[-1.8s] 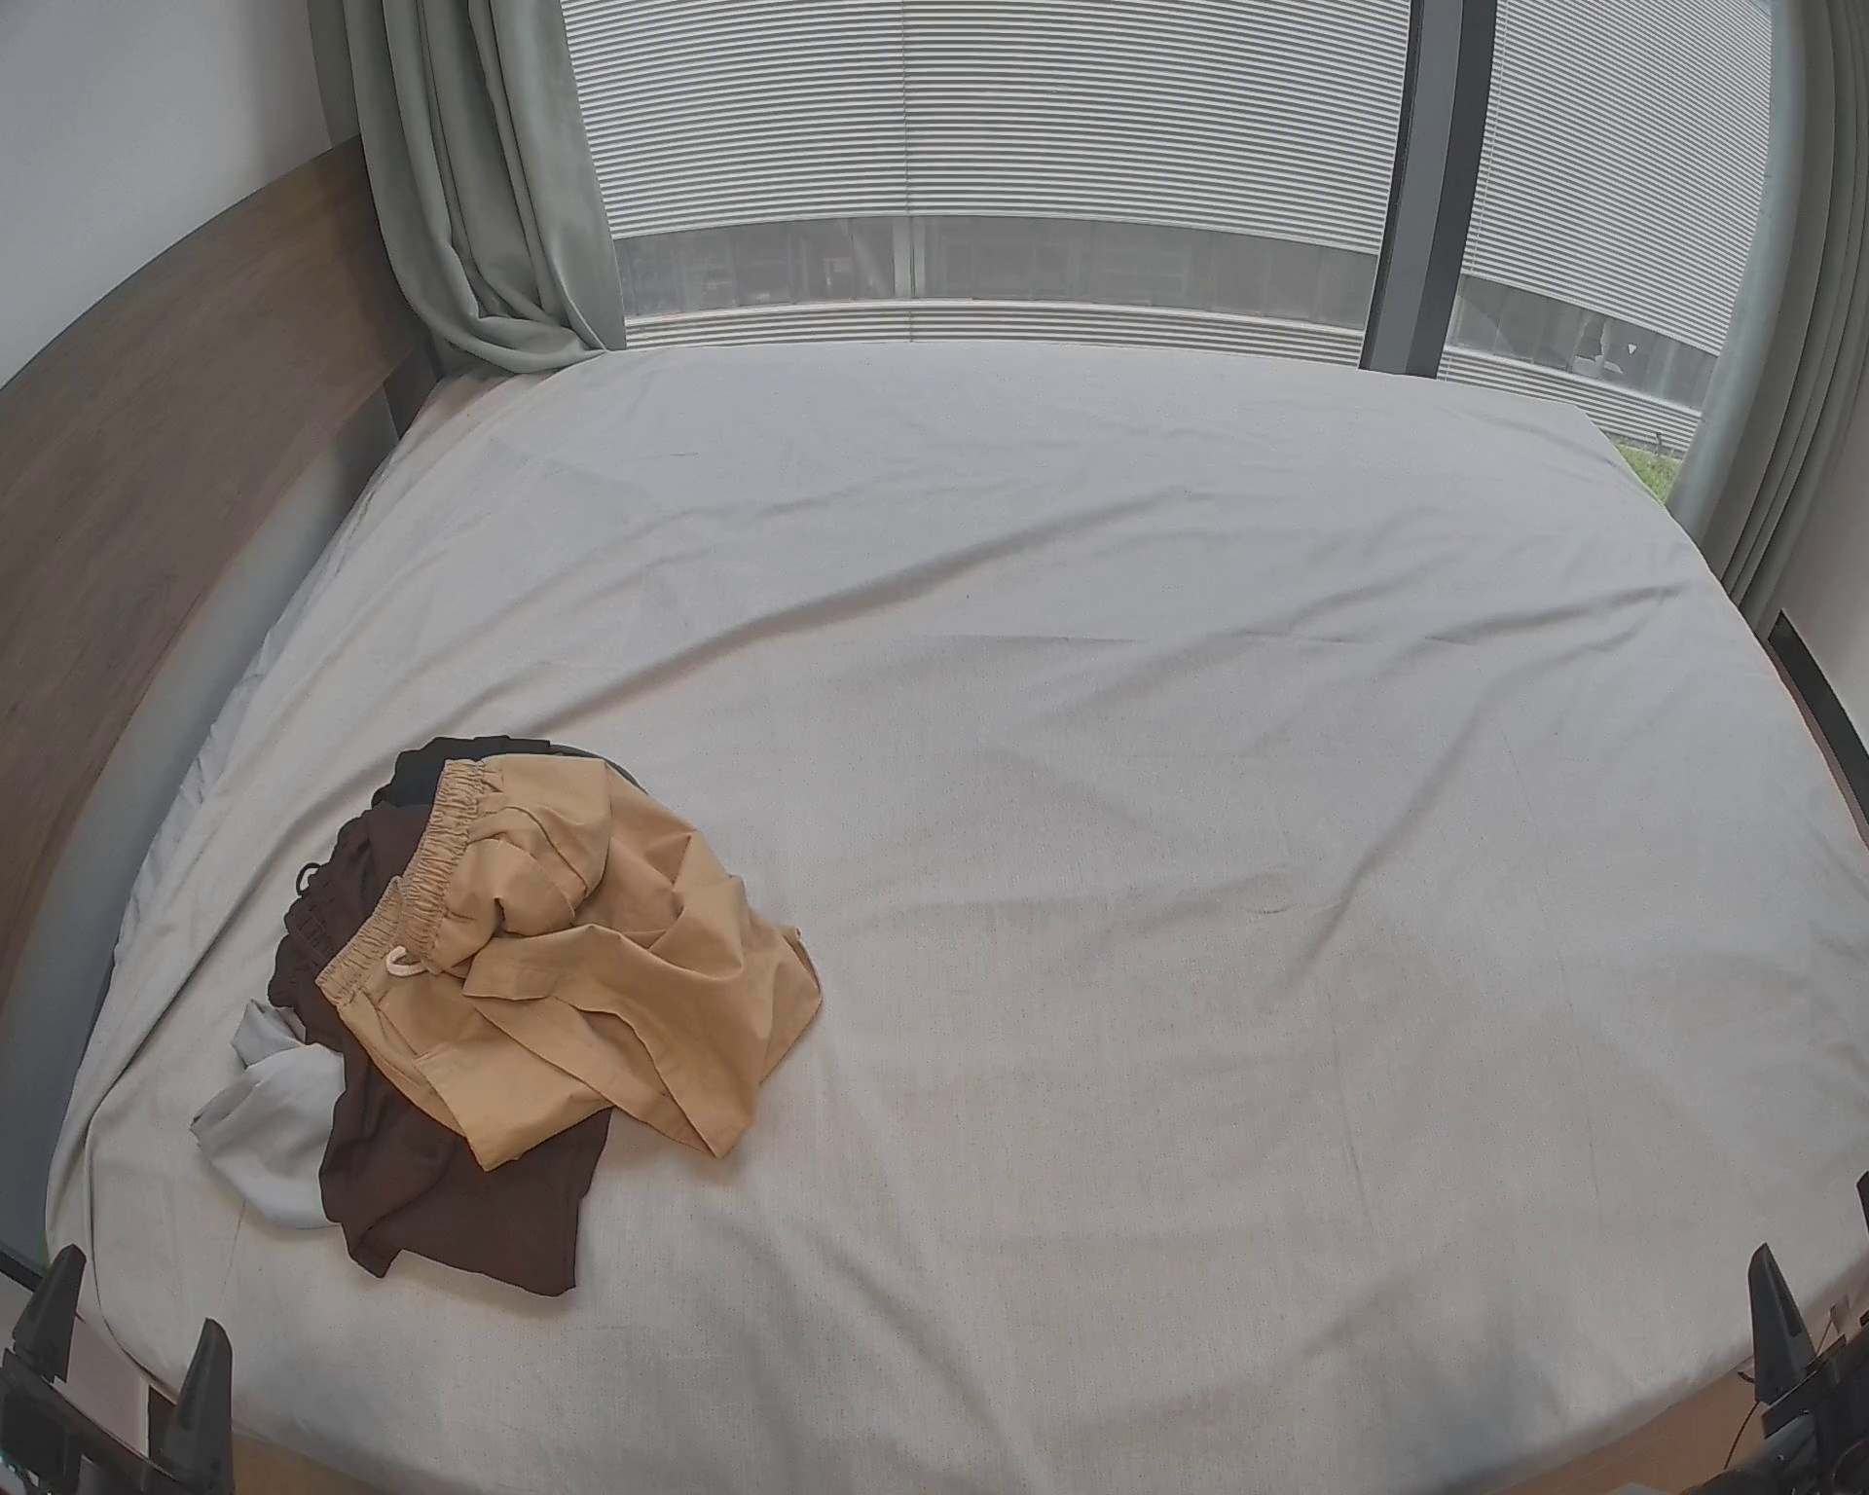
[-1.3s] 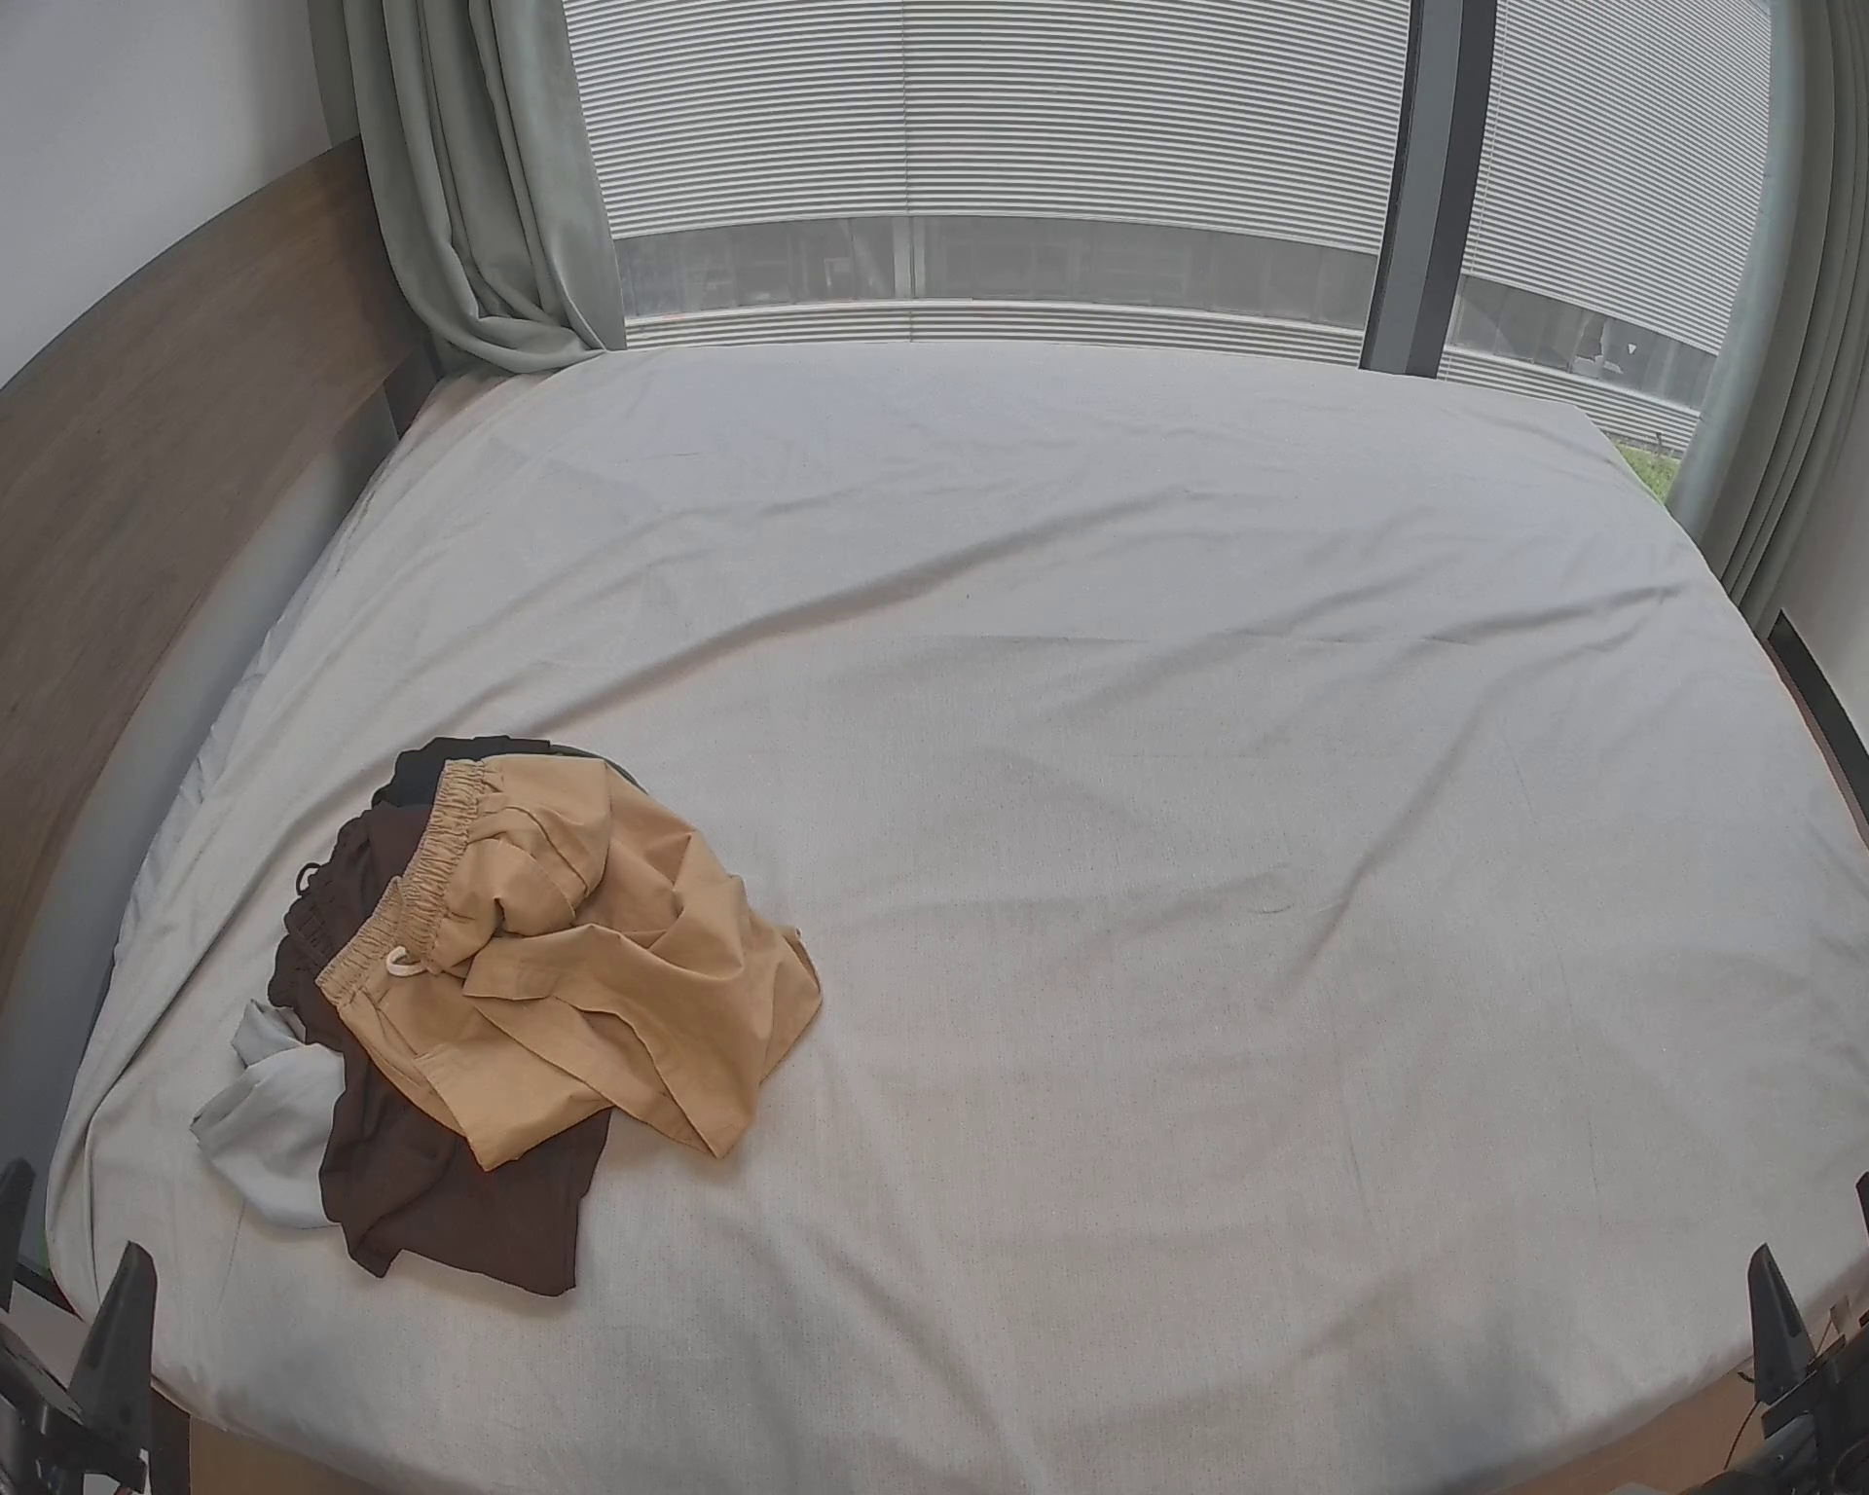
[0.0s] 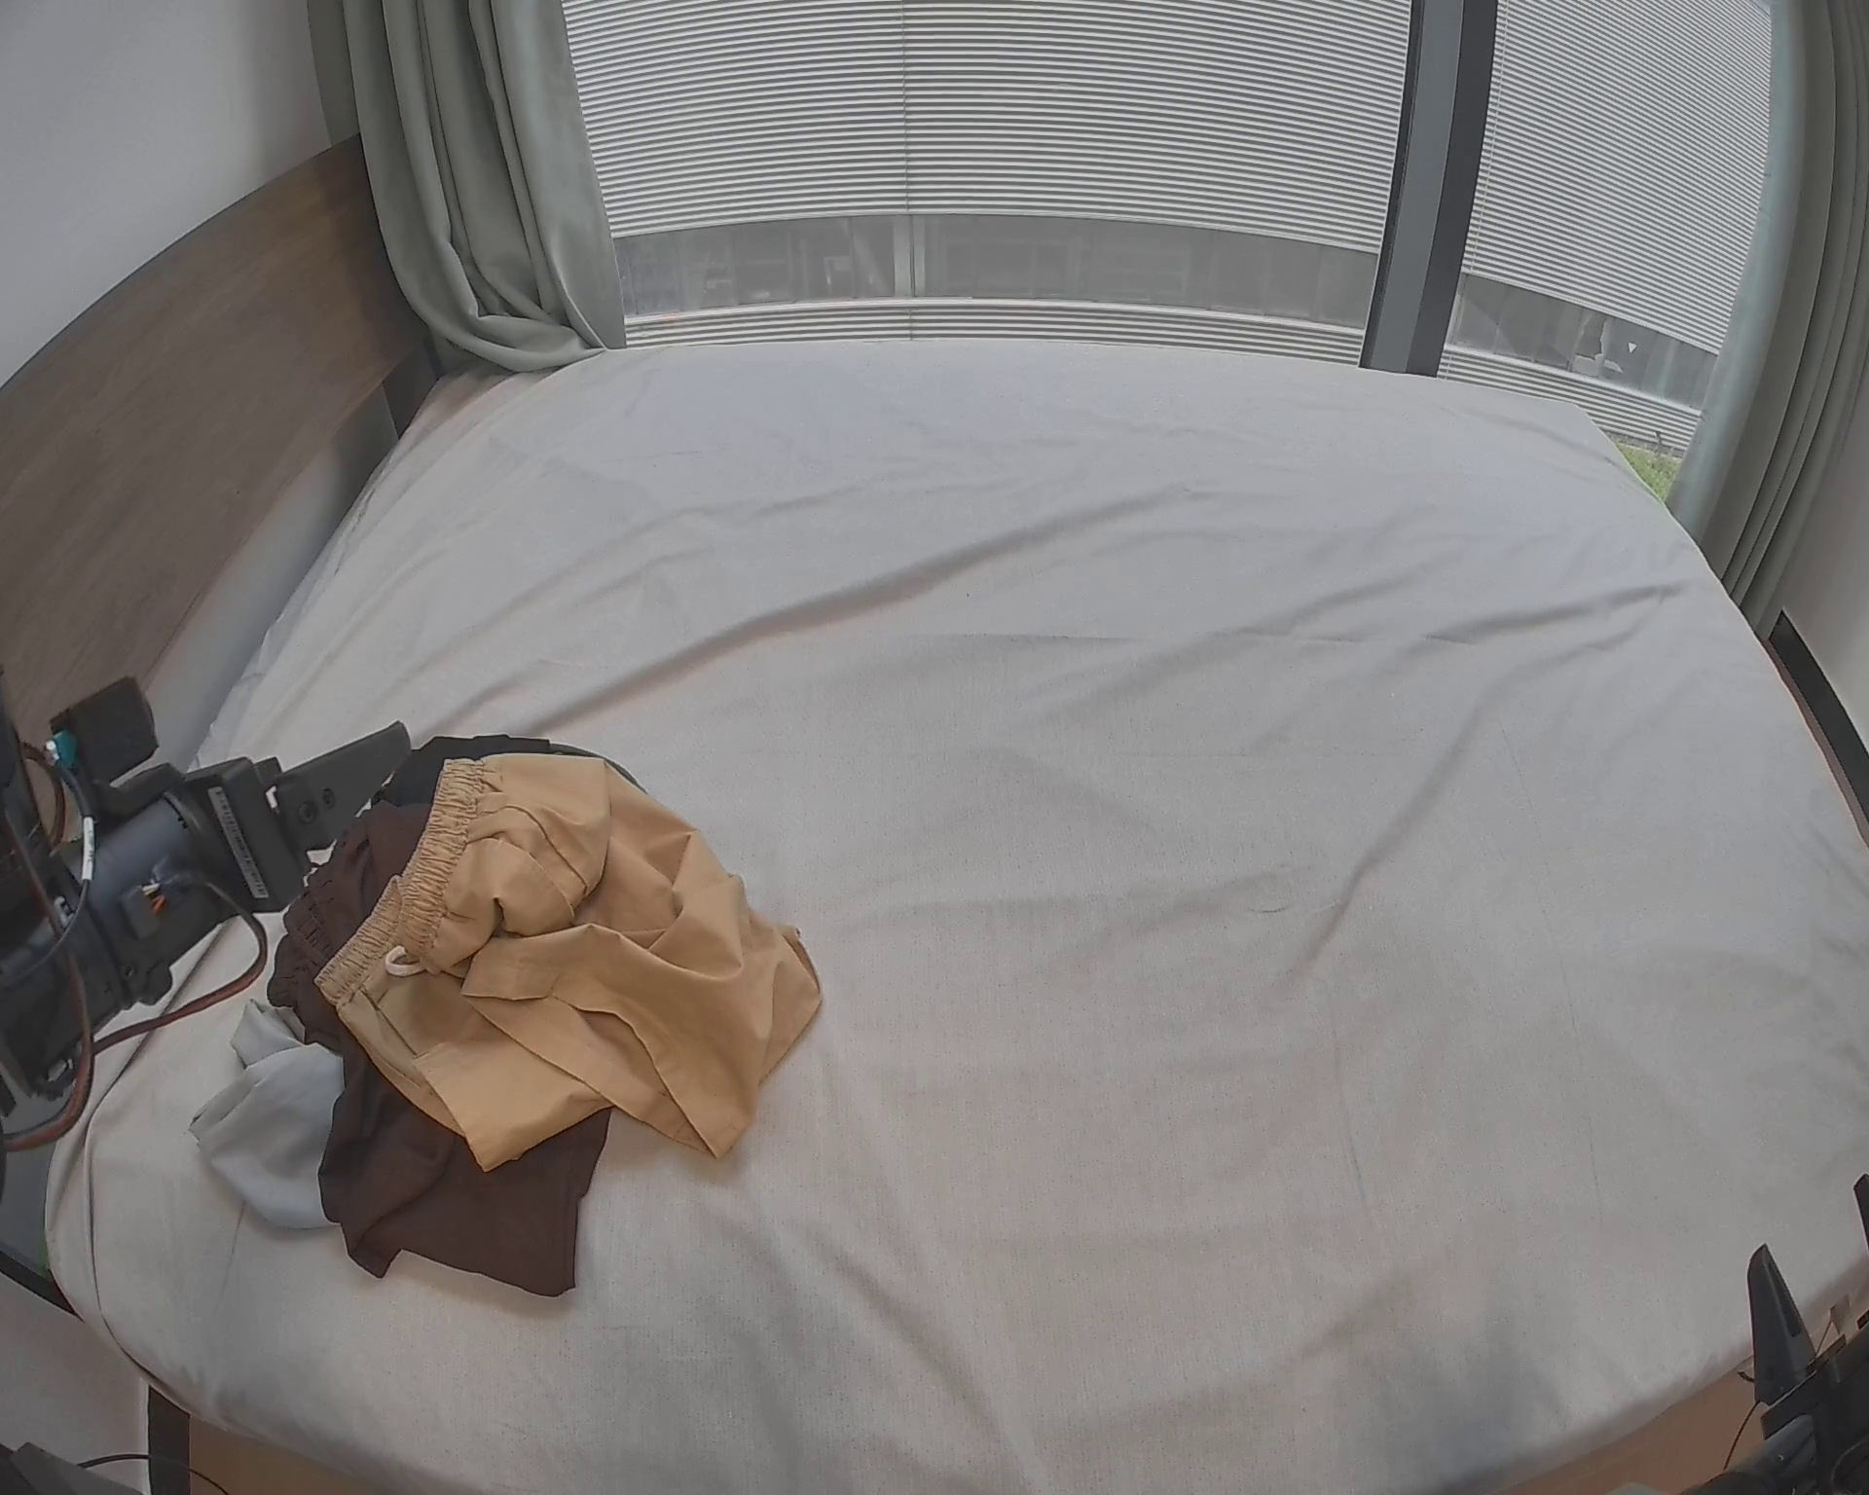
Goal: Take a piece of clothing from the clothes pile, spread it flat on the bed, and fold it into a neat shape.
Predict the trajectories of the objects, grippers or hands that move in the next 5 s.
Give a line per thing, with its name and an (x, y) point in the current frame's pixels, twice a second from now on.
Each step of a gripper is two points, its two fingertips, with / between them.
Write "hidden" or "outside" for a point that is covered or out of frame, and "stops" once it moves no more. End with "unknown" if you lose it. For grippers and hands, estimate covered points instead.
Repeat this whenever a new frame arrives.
robot's left gripper: (277, 762)/(398, 732) (346, 774)/(447, 726) (357, 807)/(446, 760) (378, 832)/(462, 786) (411, 836)/(494, 794) (441, 838)/(519, 802) (490, 825)/(494, 823) (502, 853)/(510, 850) (496, 857)/(572, 835) (538, 855)/(542, 854) (511, 709)/(514, 704)

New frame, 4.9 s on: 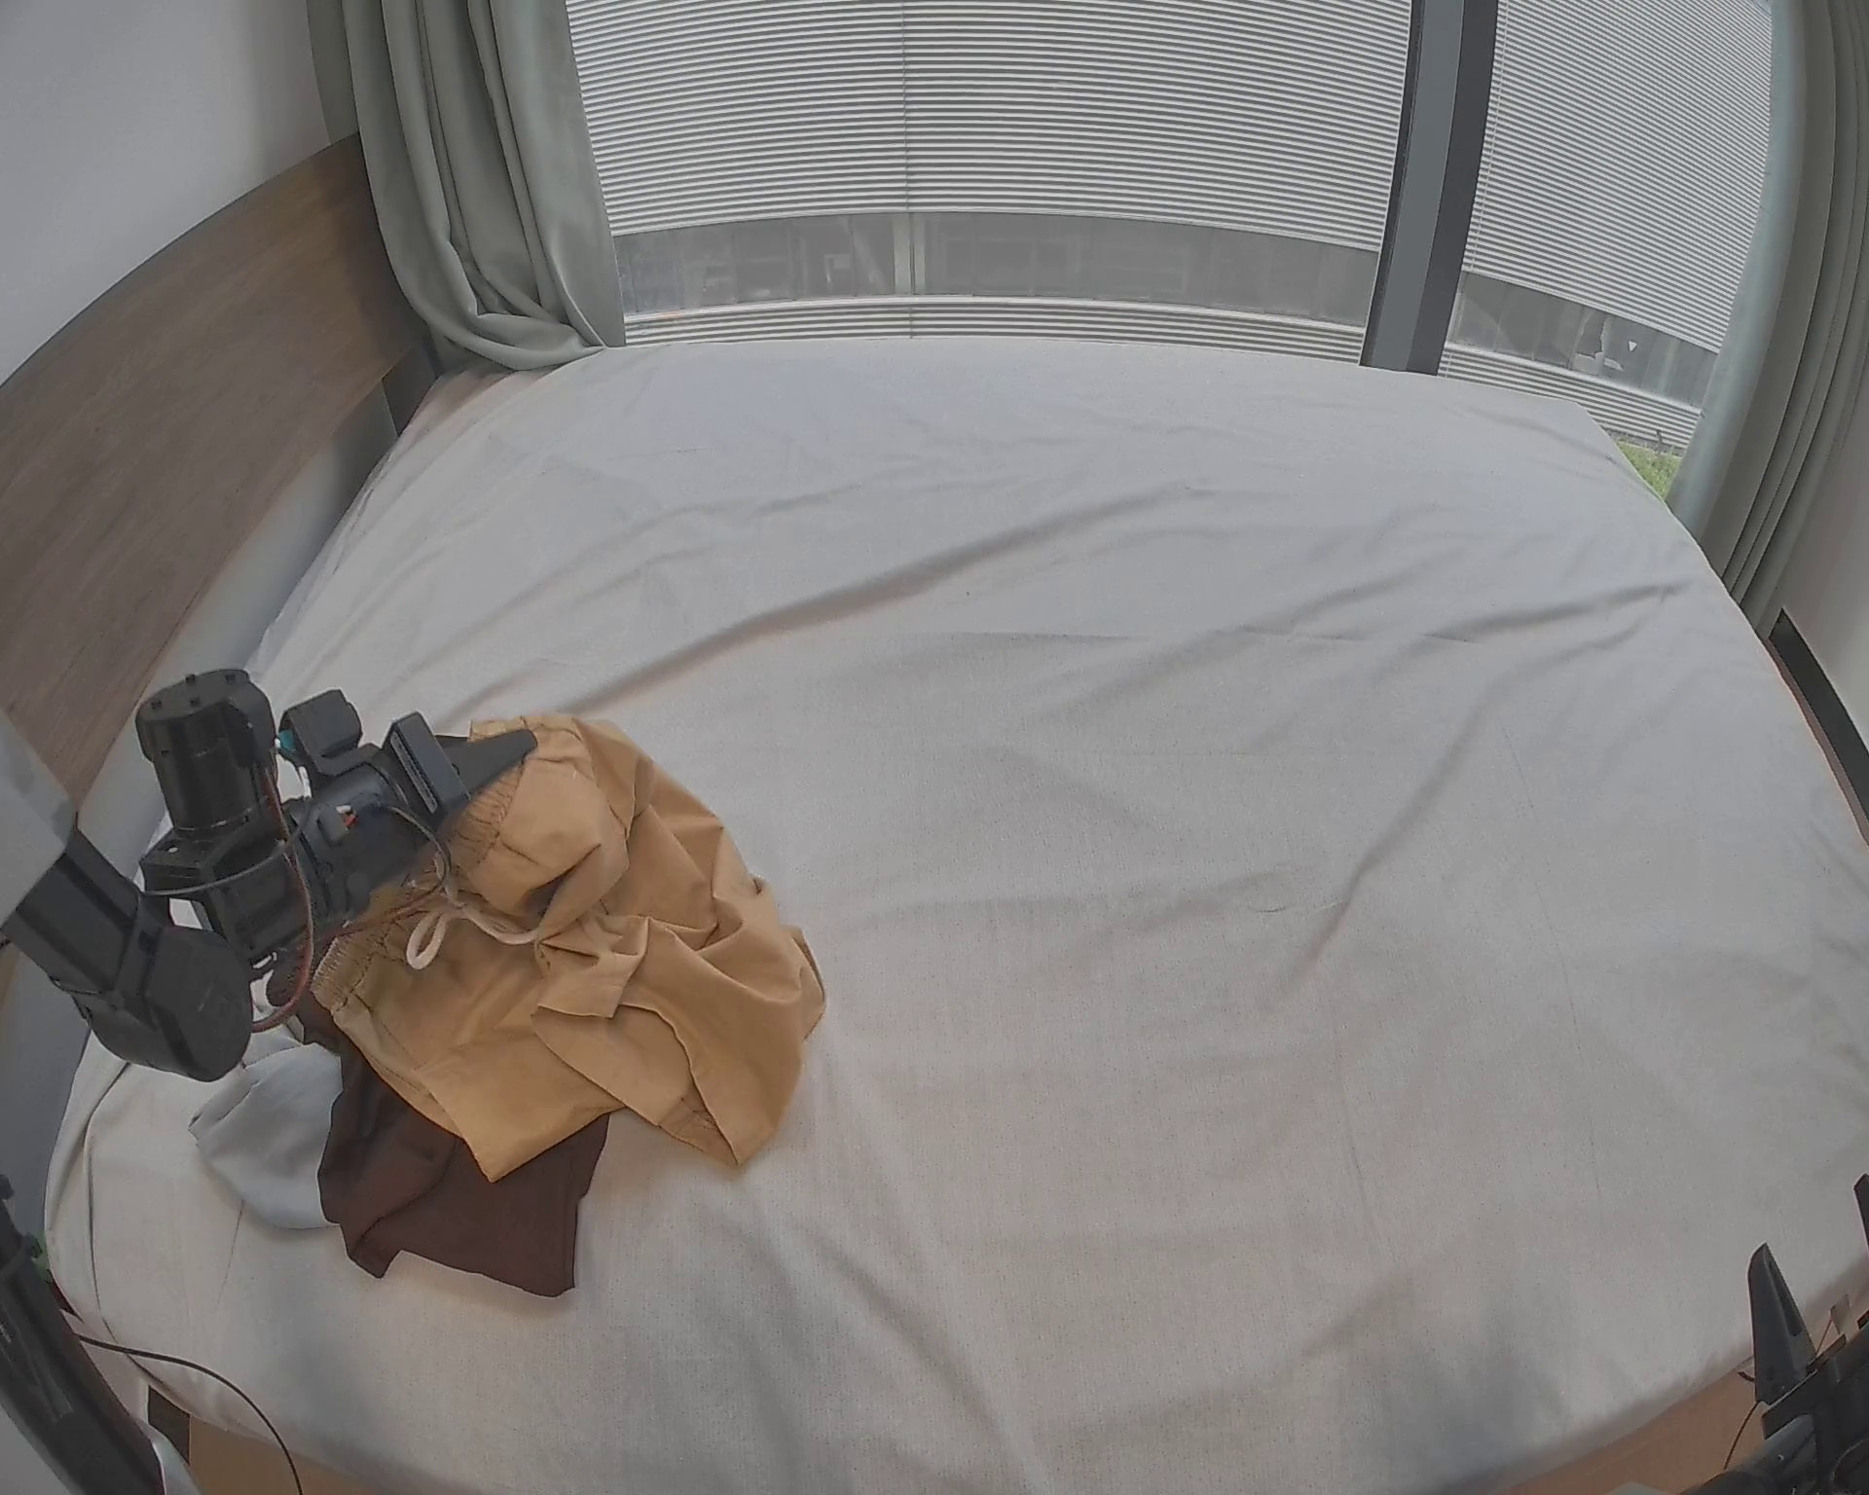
tan drawstring shorts: (575, 946) (579, 929) (604, 926) (643, 931) (718, 923) (794, 936) (865, 944) (935, 944) (1026, 919) (1117, 895) (1100, 906)
robot's left gripper: (523, 742)/(526, 737) (495, 670)/(497, 664) (535, 611)/(536, 603) (595, 577)/(596, 569) (676, 526)/(676, 517) (778, 536)/(778, 527) (899, 532)/(900, 522) (1017, 534)/(1019, 523) (1145, 513)/(1147, 502) (1246, 420)/(1246, 406) (1069, 517)/(1070, 507)

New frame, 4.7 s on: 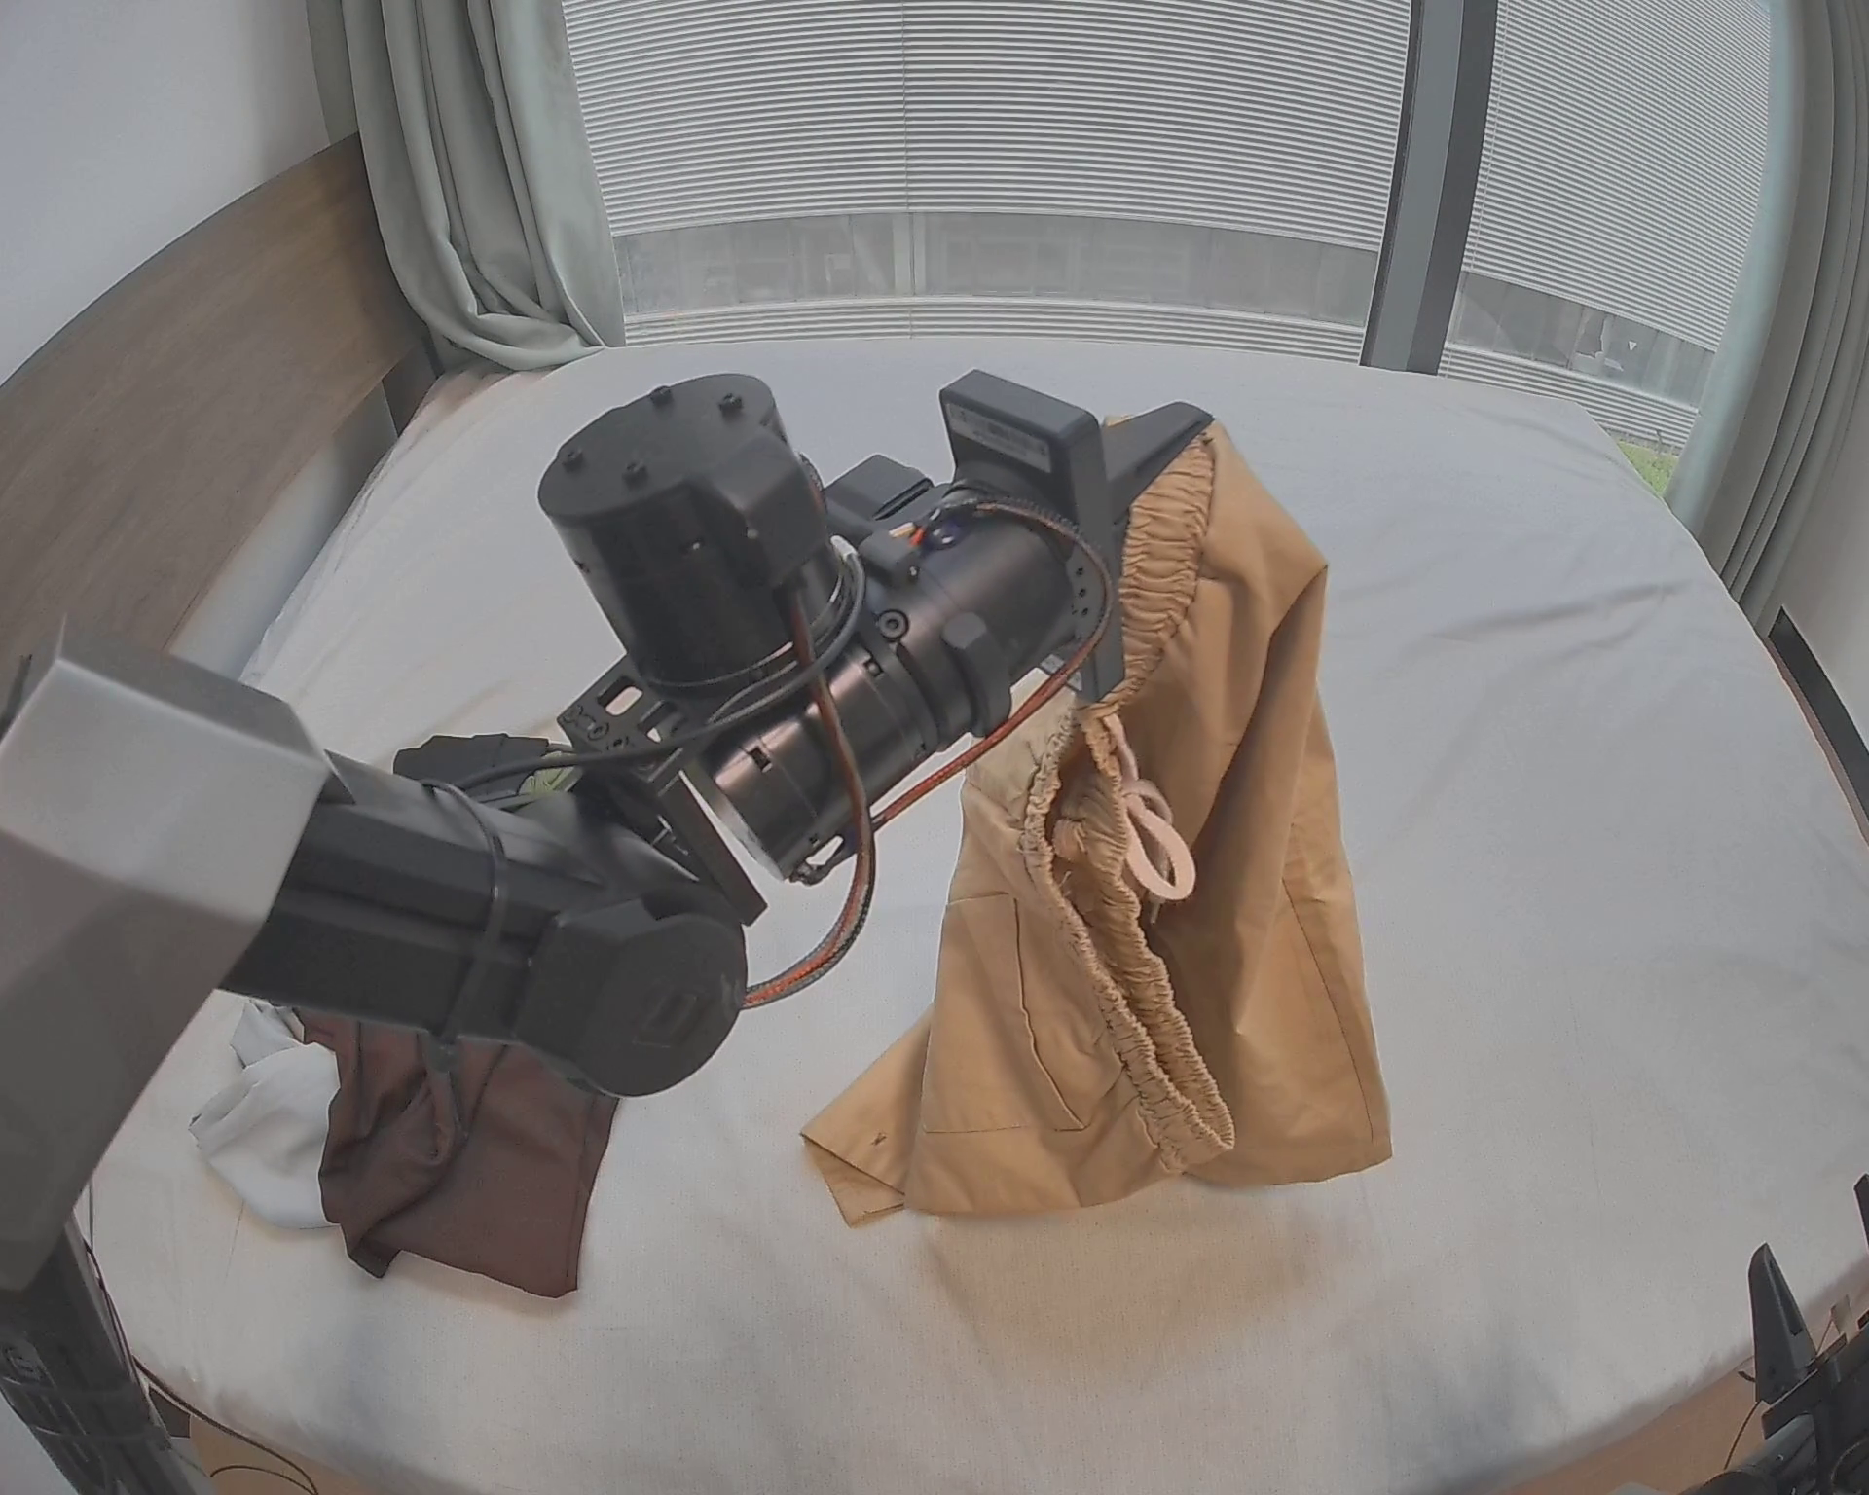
tan drawstring shorts: (1154, 885) (1064, 920) (988, 952) (942, 972) stops
robot's left gripper: (1193, 425)/(1192, 413) (990, 630)/(993, 622) (748, 672)/(751, 667) (679, 744)/(683, 742) (674, 761)/(678, 759) stops
robot's right gripper: (1769, 1239)/(1865, 1175) (1769, 1240)/(1865, 1176) (1769, 1240)/(1864, 1175) (1769, 1240)/(1865, 1175) (1771, 1237)/(1864, 1177) outside outside/(1867, 866) (1576, 793)/(1615, 789) (1352, 924)/(1438, 915) (1277, 1040)/(1366, 1039) (1233, 1072)/(1322, 1066)

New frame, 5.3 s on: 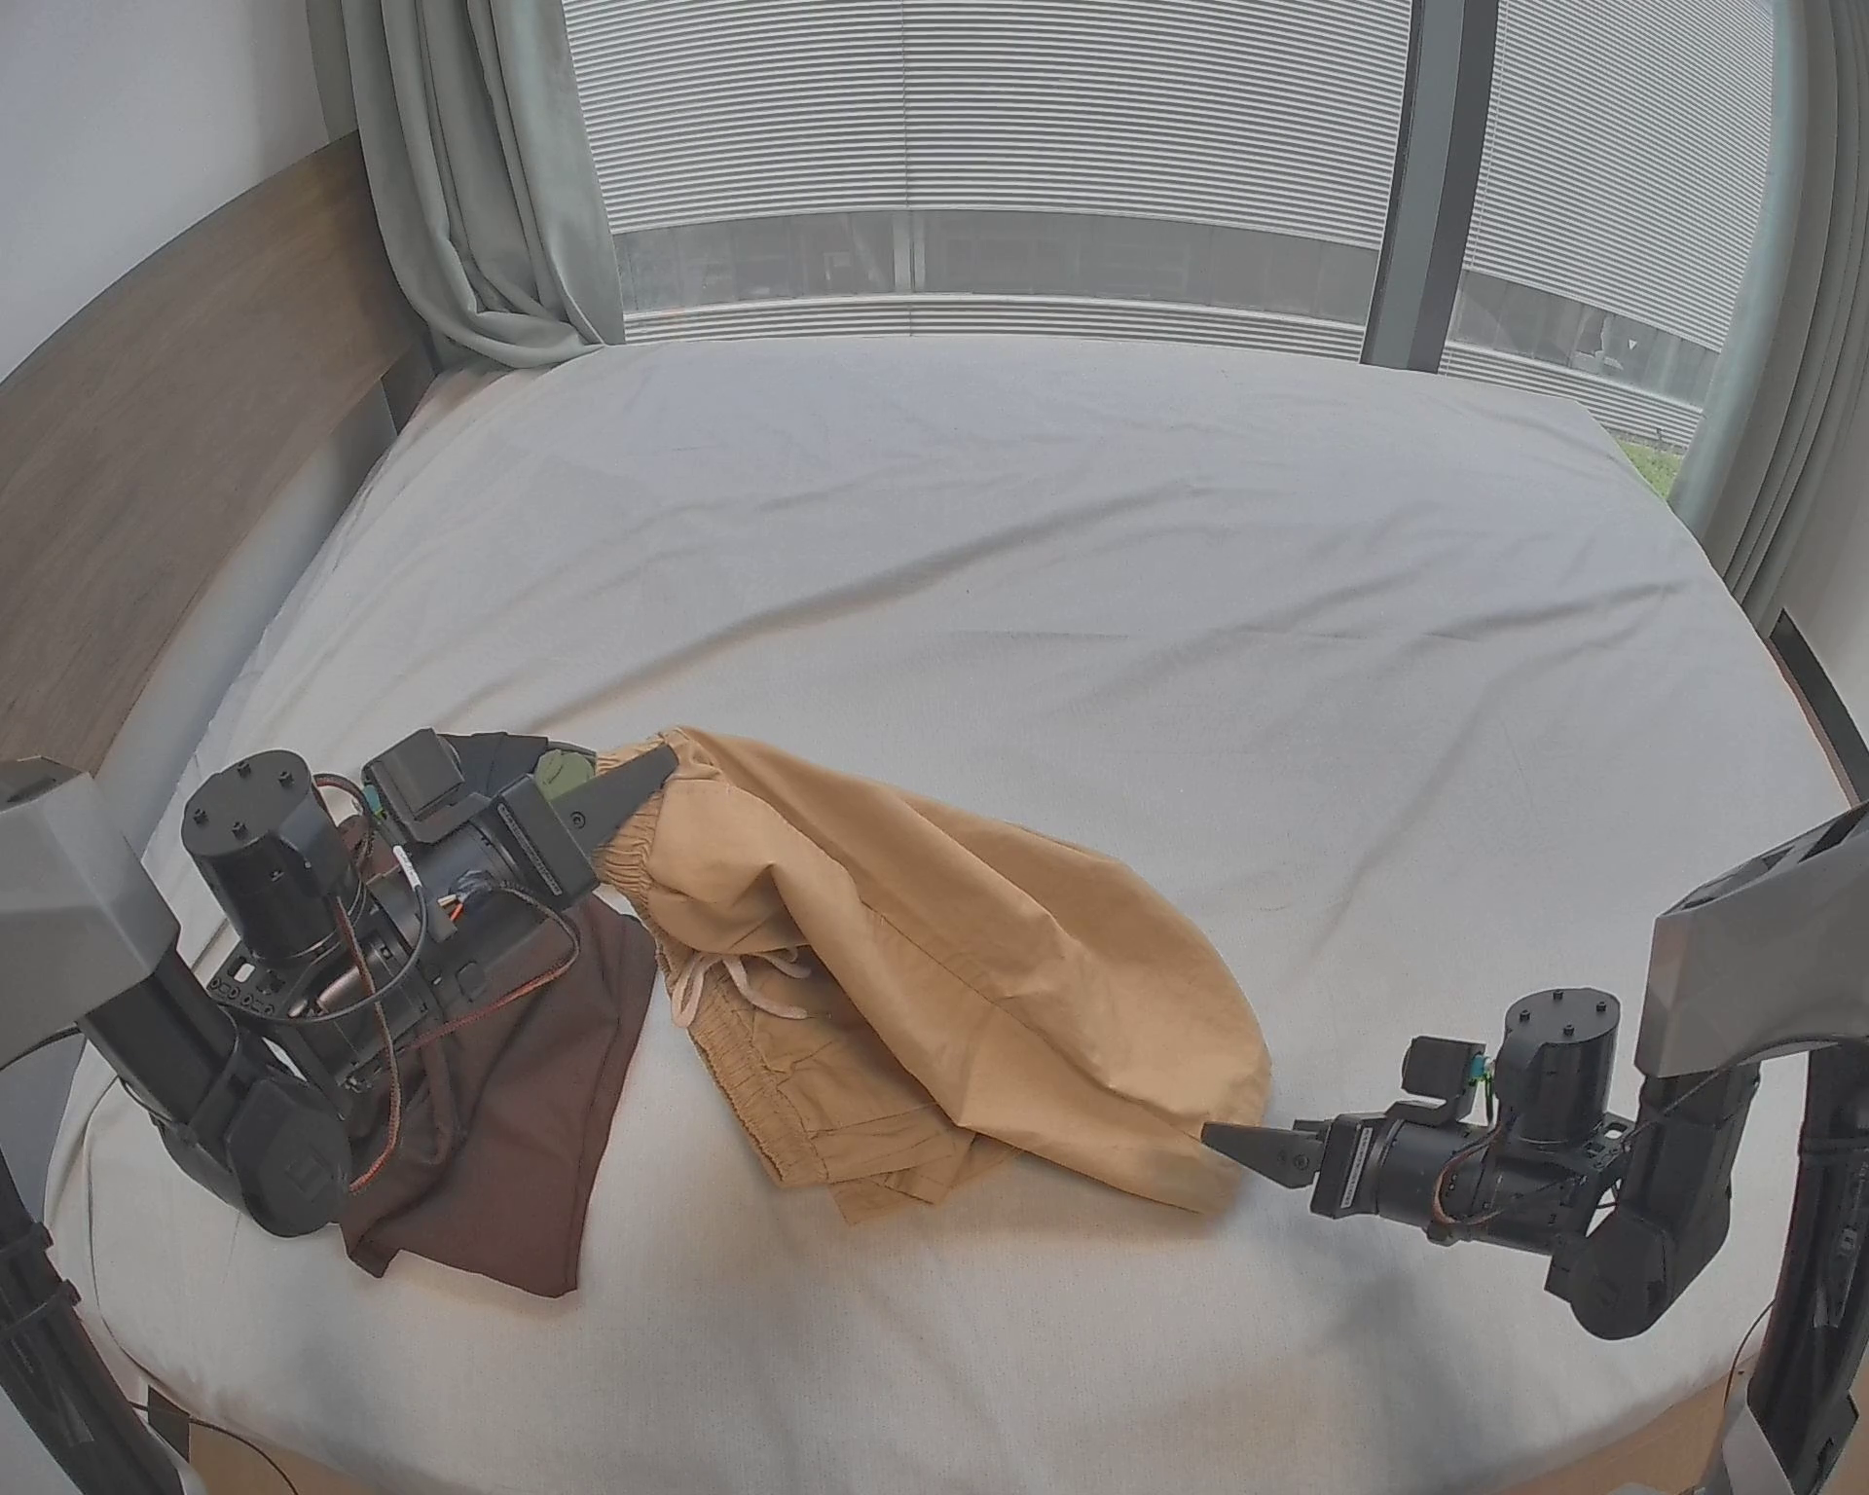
robot's right gripper: (1211, 1120)/(1300, 1117) (1178, 1153)/(1264, 1165) (1139, 1142)/(1223, 1159) (1133, 1099)/(1215, 1120) (1120, 1102)/(1199, 1121) (1192, 1058)/(1197, 1060) (1240, 985)/(1243, 987) (1141, 1043)/(1201, 1069) (1110, 1077)/(1177, 1100) (1144, 1094)/(1147, 1095) (1178, 1013)/(1182, 1014)

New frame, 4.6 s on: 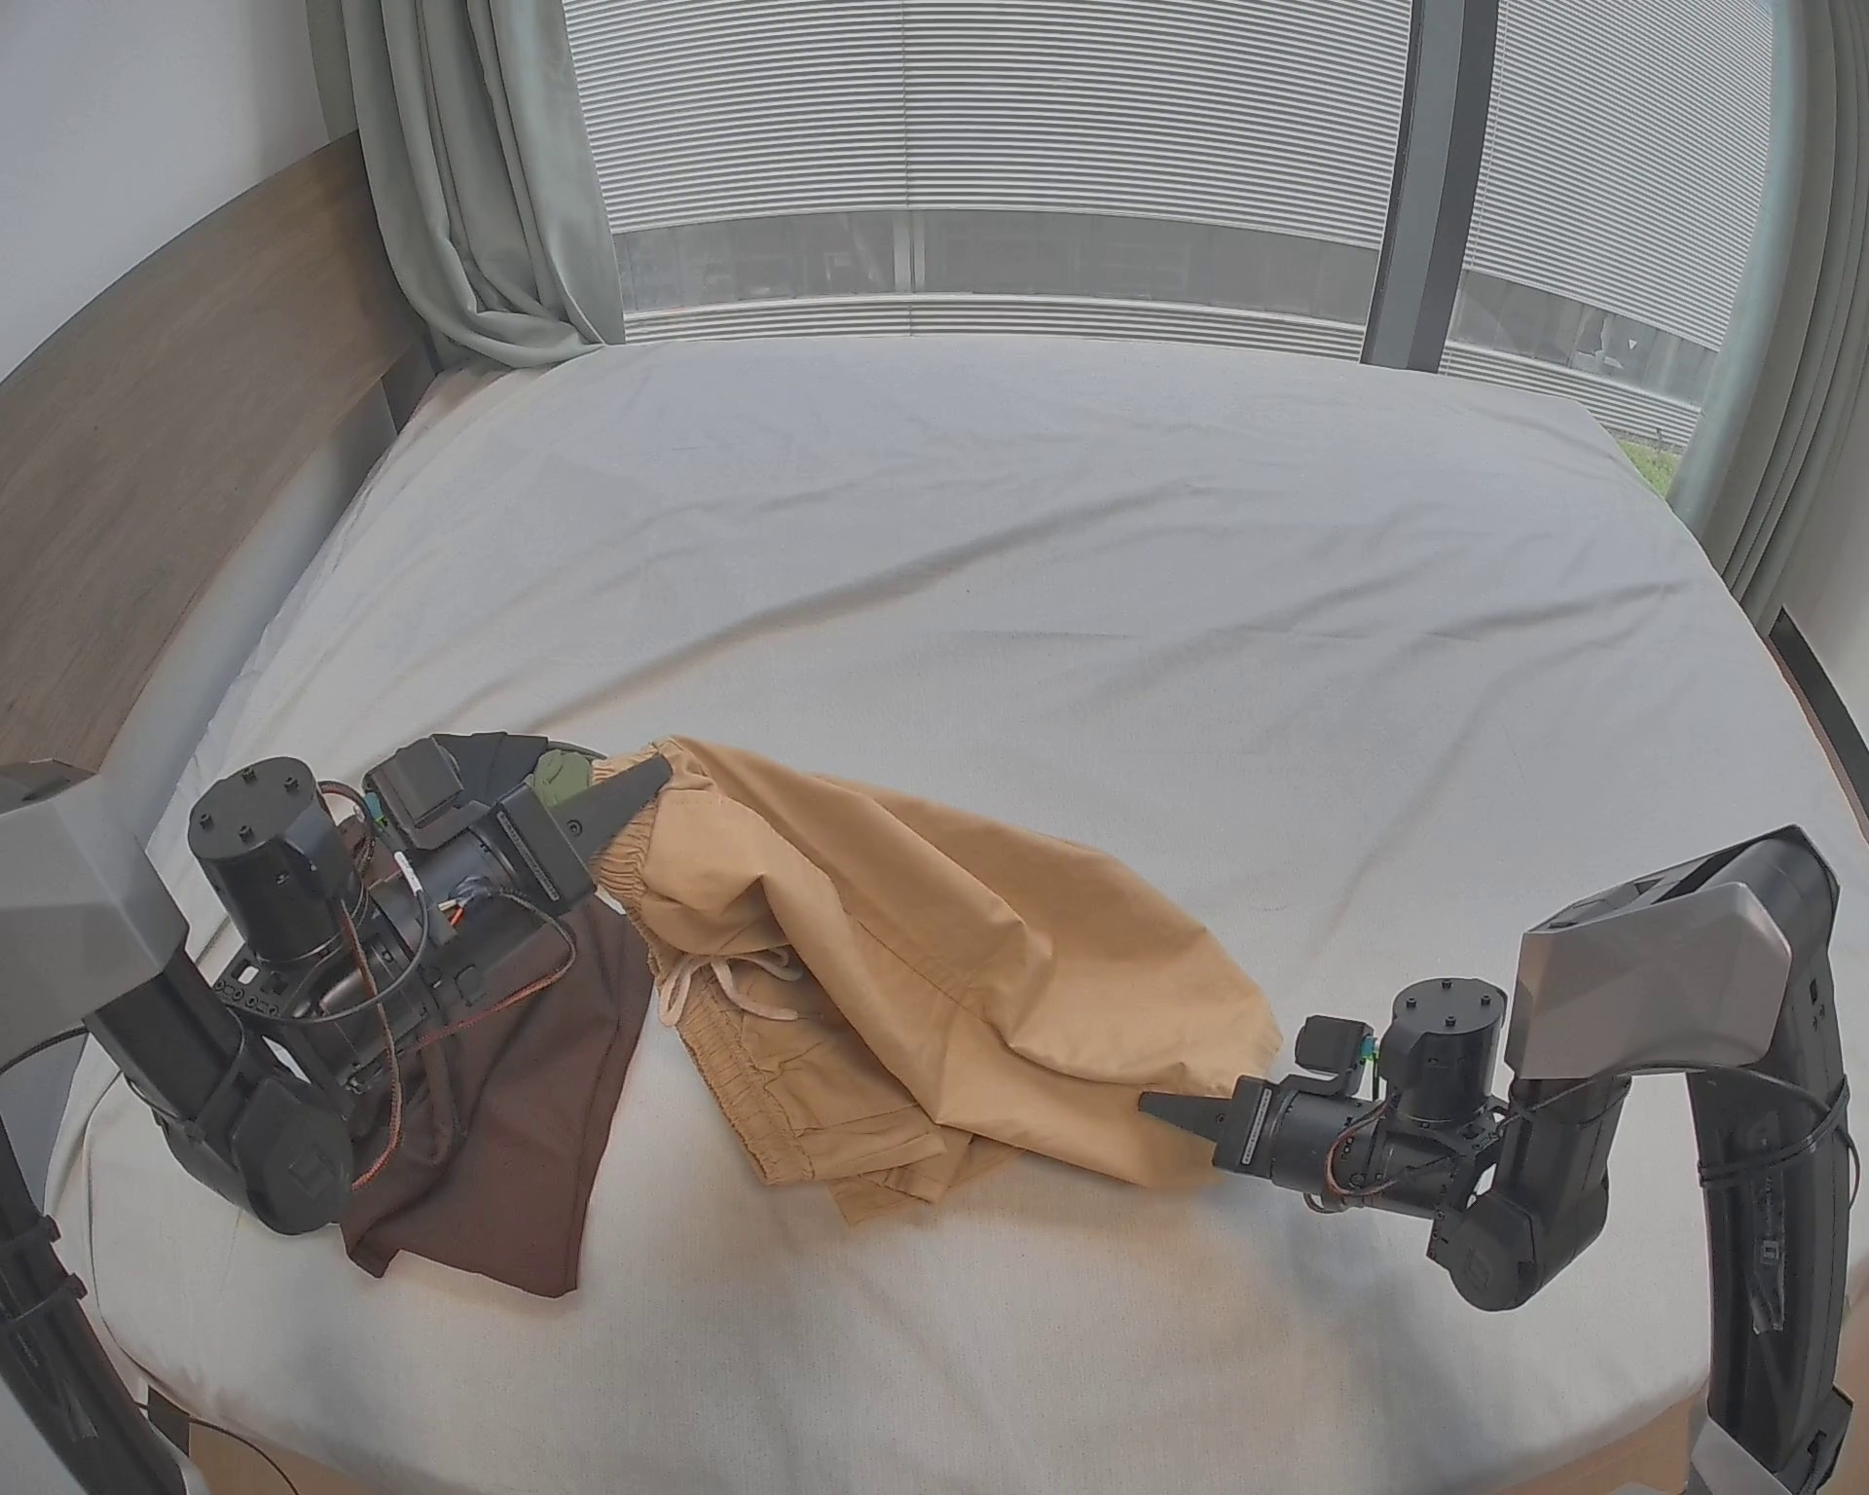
tan drawstring shorts: (923, 981) (920, 952) (929, 937) (943, 930) (944, 936) (960, 933) (965, 922) (966, 909) (967, 898) (966, 892) (956, 885)
robot's left gripper: (656, 767)/(660, 764) (648, 742)/(651, 739) (642, 729)/(646, 726) (631, 726)/(634, 723) (604, 763)/(608, 762) (588, 772)/(591, 771) (563, 785)/(566, 786) (548, 771)/(551, 772) (534, 755)/(537, 755) (530, 745)/(532, 745) (522, 722)/(525, 721)
robot's right gripper: (1146, 1094)/(1149, 1095) (1192, 988)/(1195, 988) (1245, 873)/(1248, 874) (1274, 817)/(1277, 818) (1302, 781)/(1304, 782) (1349, 721)/(1351, 723) (1386, 689)/(1387, 691) (1409, 679)/(1410, 682) (1425, 673)/(1427, 675) (1441, 662)/(1442, 665) (1435, 657)/(1436, 659)

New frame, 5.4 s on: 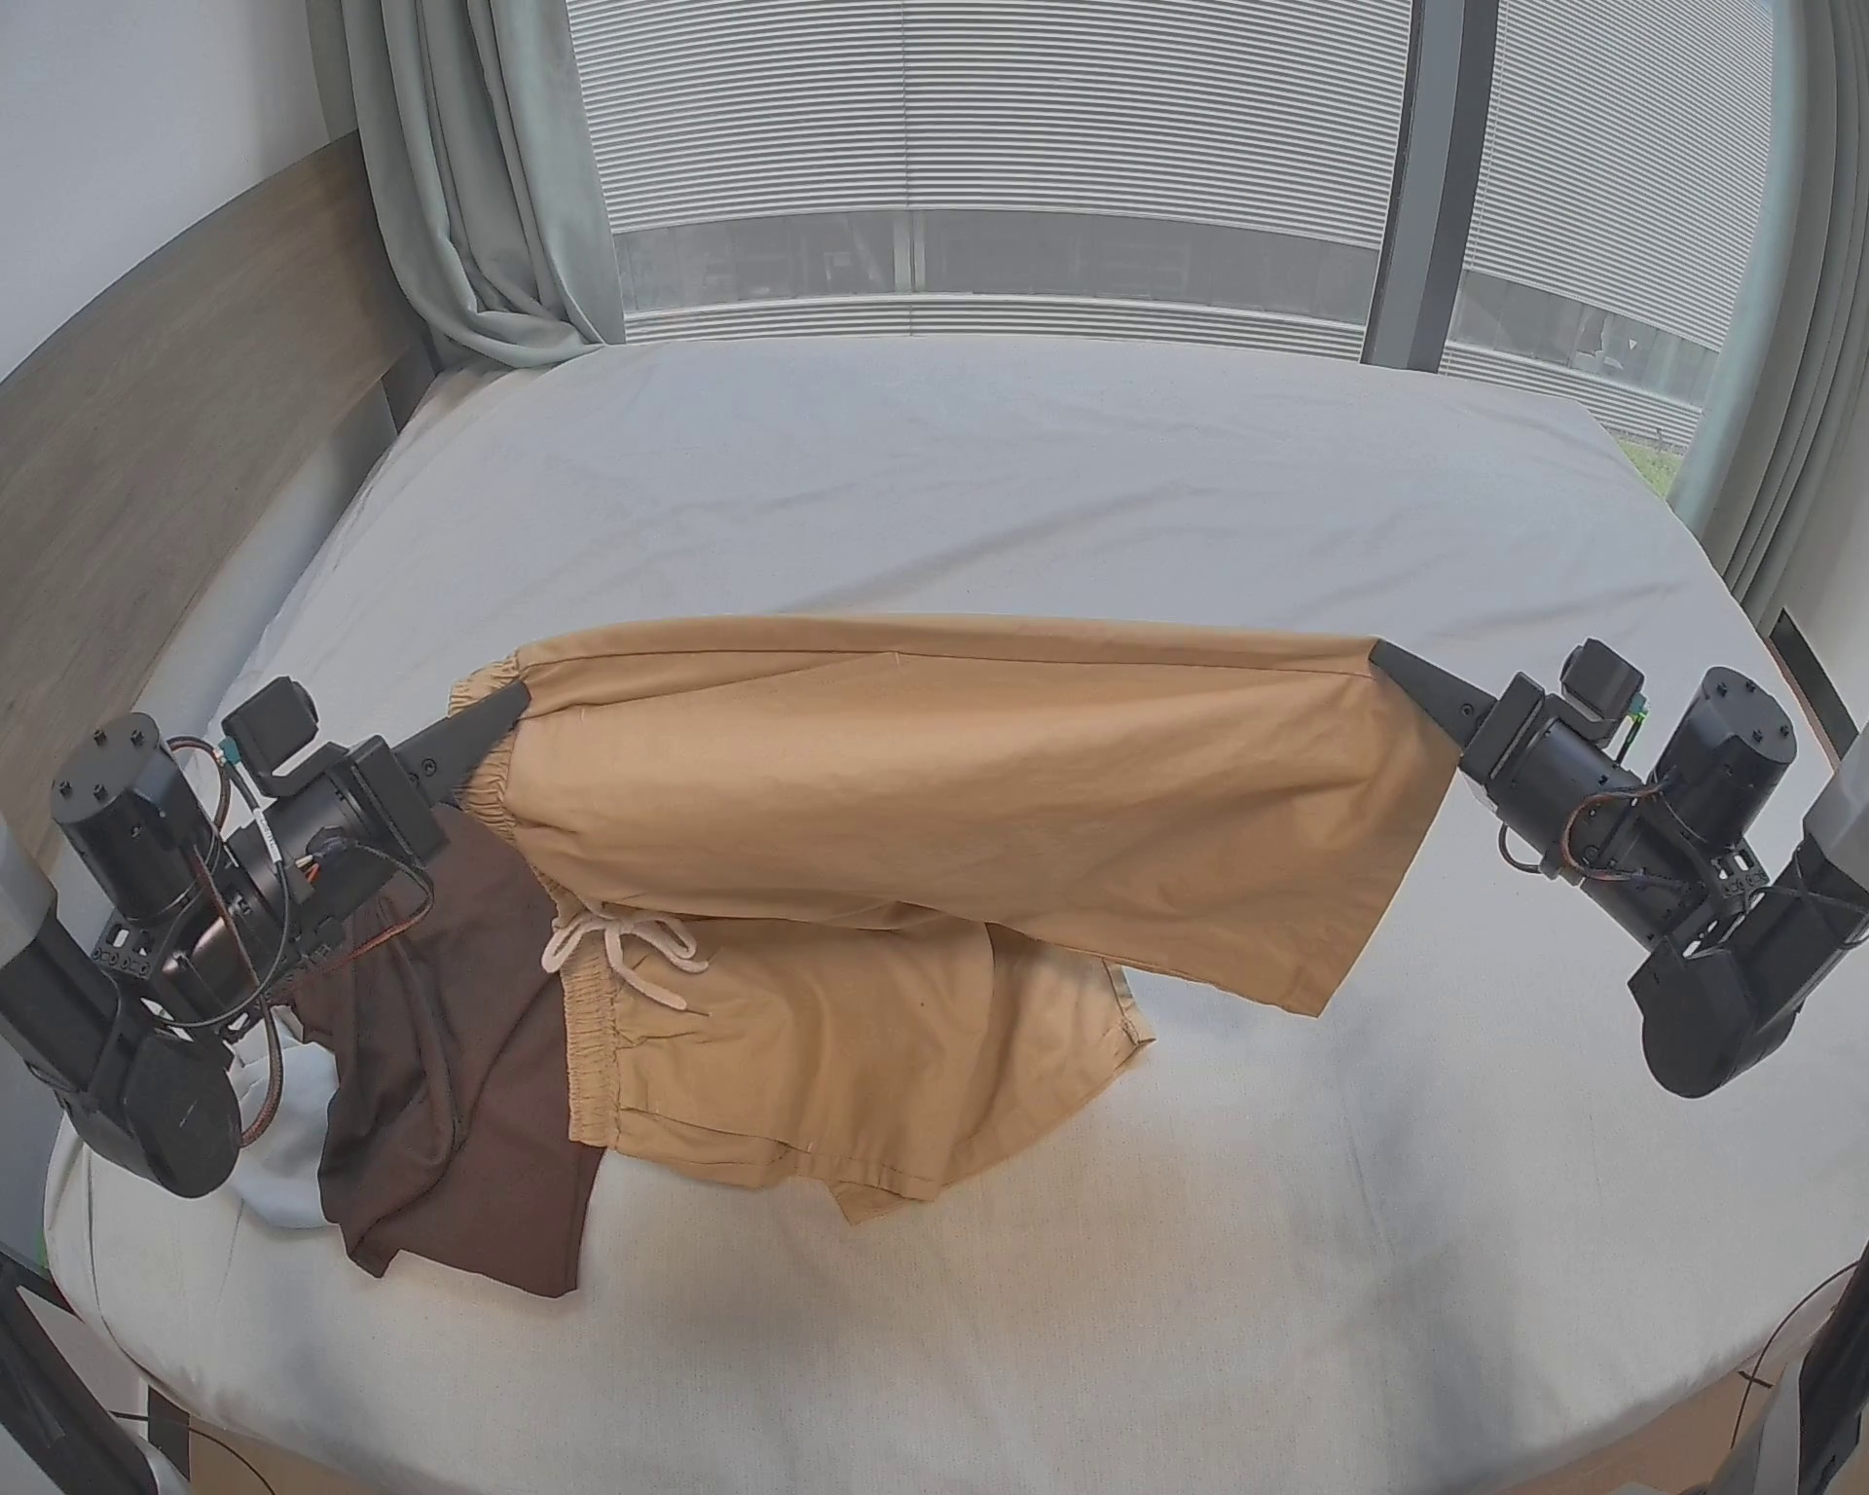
tan drawstring shorts: (923, 873) (920, 876) (921, 872) (923, 874) (921, 878) (920, 882) (918, 884) (905, 900) (891, 929) stops
robot's left gripper: (508, 690)/(512, 689) (549, 699)/(553, 697) (574, 665)/(579, 663) (599, 666)/(604, 663) (599, 659)/(603, 656) (611, 659)/(616, 657) (619, 663)/(623, 660) (579, 659)/(648, 609) (567, 676)/(637, 621) (556, 799)/(636, 766) (523, 823)/(611, 809)
robot's right gripper: (1388, 645)/(1390, 648) (1358, 640)/(1361, 643) (1333, 641)/(1336, 644) (1311, 650)/(1313, 653) (1296, 654)/(1299, 656) (1287, 667)/(1290, 669) (1285, 659)/(1287, 661) (1272, 594)/(1318, 638) (1267, 674)/(1322, 721) (1231, 800)/(1302, 832) (1201, 877)/(1281, 897)

